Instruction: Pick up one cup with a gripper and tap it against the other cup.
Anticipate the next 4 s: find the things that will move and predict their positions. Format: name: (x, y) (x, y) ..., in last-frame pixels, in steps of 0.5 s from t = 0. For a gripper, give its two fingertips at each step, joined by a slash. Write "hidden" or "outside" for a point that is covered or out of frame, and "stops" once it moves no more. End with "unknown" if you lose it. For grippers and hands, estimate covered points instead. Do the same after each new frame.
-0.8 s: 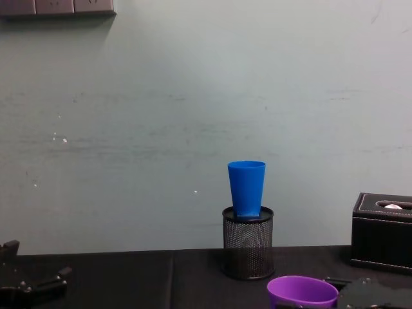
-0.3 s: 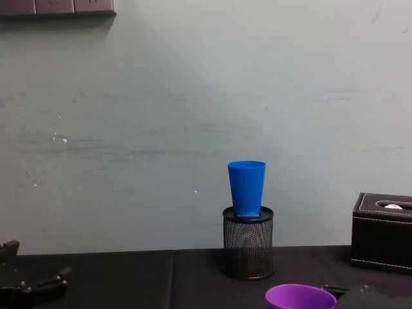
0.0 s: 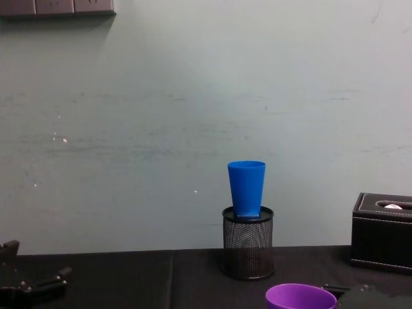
robot's right gripper: outside/(296, 297) outside/(301, 293) (278, 261)/(308, 242) (316, 240)/(363, 234) (327, 253)/(377, 246) stops

